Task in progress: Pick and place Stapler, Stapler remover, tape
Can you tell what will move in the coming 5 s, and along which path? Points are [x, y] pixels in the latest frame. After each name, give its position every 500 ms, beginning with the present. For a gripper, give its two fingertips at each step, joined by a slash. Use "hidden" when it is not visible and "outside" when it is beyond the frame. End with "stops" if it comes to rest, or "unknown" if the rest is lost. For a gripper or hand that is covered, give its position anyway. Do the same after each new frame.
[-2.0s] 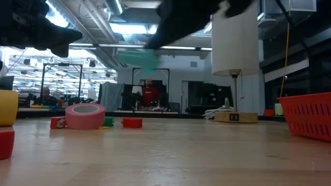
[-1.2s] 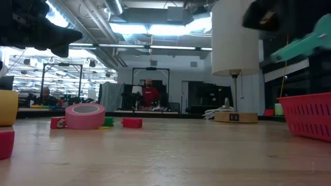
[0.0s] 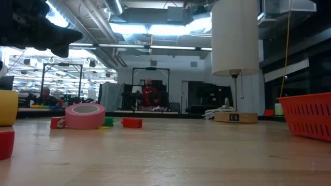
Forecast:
pink tape roll: [85, 116] [85, 116] [85, 116] [85, 116] [85, 116] [85, 116] [86, 116] [88, 114] [92, 78] [143, 65] [205, 58]
robot's right gripper: outside outside outside [186, 4]/[178, 27] [102, 61]/[104, 62] [76, 89]/[79, 85] [82, 115]/[83, 108] [85, 121]/[85, 119] [84, 83]/[84, 82] [106, 31]/[105, 31] [173, 35]/[173, 37]

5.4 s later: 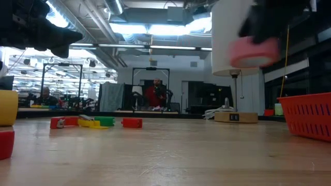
robot's left gripper: [81, 36]/[81, 36] [81, 36]/[81, 36] [81, 36]/[81, 36] [81, 36]/[81, 36] [81, 36]/[81, 36] [81, 36]/[81, 36] [81, 36]/[81, 36] [81, 35]/[81, 35] [78, 25]/[78, 25] [68, 37]/[63, 34] [53, 51]/[38, 44]
robot's right gripper: [251, 46]/[249, 48] outside outside outside outside outside outside [186, 17]/[183, 25] [172, 30]/[173, 35] [171, 28]/[173, 34] [168, 42]/[170, 46]

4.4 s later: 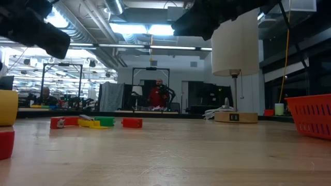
yellow tape roll: [4, 108] [4, 108] [4, 108] [4, 108] [6, 108] [29, 97] [79, 69] [130, 41] [162, 28] [167, 28] [170, 42]
robot's left gripper: [68, 38]/[66, 36] [62, 44]/[47, 35] [28, 84]/[5, 82] [22, 91]/outside [31, 95]/outside [11, 107]/outside [65, 82]/[56, 82] [138, 40]/[137, 40] [158, 31]/[161, 30] [163, 28]/[167, 26] [158, 33]/[164, 31]
robot's right gripper: [171, 29]/[173, 34] [168, 39]/[170, 44] [167, 48]/[169, 52] [168, 47]/[168, 51] [168, 47]/[168, 51] [168, 47]/[168, 51] [167, 44]/[167, 49] [158, 25]/[160, 30] [164, 28]/[170, 31] [169, 31]/[171, 32] [170, 43]/[171, 43]

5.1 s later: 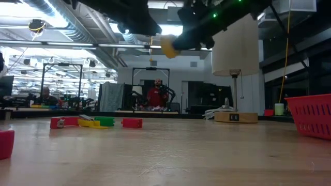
yellow tape roll: [170, 46] [218, 44] [277, 42] hidden hidden hidden hidden hidden hidden hidden hidden
robot's left gripper: [156, 33]/[161, 31] [150, 39]/[154, 38] [147, 44]/[150, 44] [148, 45]/[150, 45] [148, 45]/[150, 44] [148, 44]/[151, 43] [148, 44]/[151, 43] [145, 41]/[146, 38] [117, 41]/[109, 34] [33, 38]/[32, 38] outside
robot's right gripper: [170, 49]/[172, 50] [200, 62]/[200, 64] [271, 55]/[270, 58] outside outside outside outside outside [296, 85]/[289, 92] [220, 45]/[212, 55] [220, 46]/[211, 55]

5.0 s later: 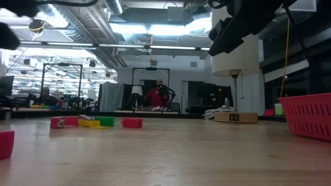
black plastic basket: hidden hidden [14, 103] [61, 99] [90, 97] [81, 103] [68, 110] stops
red stapler with metal magazine: [65, 122] [65, 122] [68, 123] [86, 123] [96, 124] stops
yellow stapler: [92, 123] [92, 123] [94, 123] [103, 125] [109, 126] stops
green stapler: [104, 121] [104, 121] [108, 122] [123, 122] [136, 123] [142, 123] stops
small red stapler: [132, 123] [132, 123] [134, 123] [142, 123] [152, 124] [158, 124] stops
robot's left gripper: outside outside [7, 125]/[7, 125] [90, 123]/[90, 123] [130, 125]/[130, 125] [105, 122]/[105, 122] [98, 107]/[98, 107] [88, 69]/[88, 69] [83, 61]/[82, 61] [92, 43]/[92, 43] [86, 73]/[86, 73]
robot's right gripper: [220, 46]/[211, 55] [220, 47]/[210, 55] [225, 53]/[214, 59] [225, 52]/[214, 59] [225, 53]/[214, 60] [225, 52]/[214, 60] [224, 52]/[214, 59] [195, 49]/[191, 55] [189, 59]/[187, 63] [196, 53]/[192, 60] [244, 24]/[233, 36]

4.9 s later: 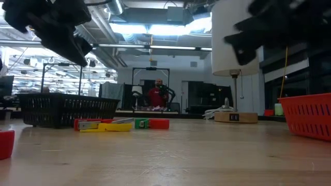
black plastic basket: [68, 110] [66, 108] [61, 105] [73, 110] [84, 110] [92, 110] stops
small red stapler: [158, 124] [158, 124] [158, 124] [158, 124] [158, 124] [158, 124] [158, 124] [158, 124] [158, 124] [155, 117] [148, 97]
robot's left gripper: [87, 65]/[86, 65] [76, 102]/[76, 102] [79, 114]/[79, 115] [95, 117]/[95, 117] [115, 109]/[115, 109] [134, 89]/[134, 89] [145, 62]/[143, 61] [167, 69]/[164, 66] [168, 117]/[166, 120] [163, 127]/[163, 128] [153, 99]/[153, 100]
robot's right gripper: [231, 31]/[221, 42] [266, 16]/[252, 27] [268, 33]/[256, 40] [255, 45]/[251, 49] stops

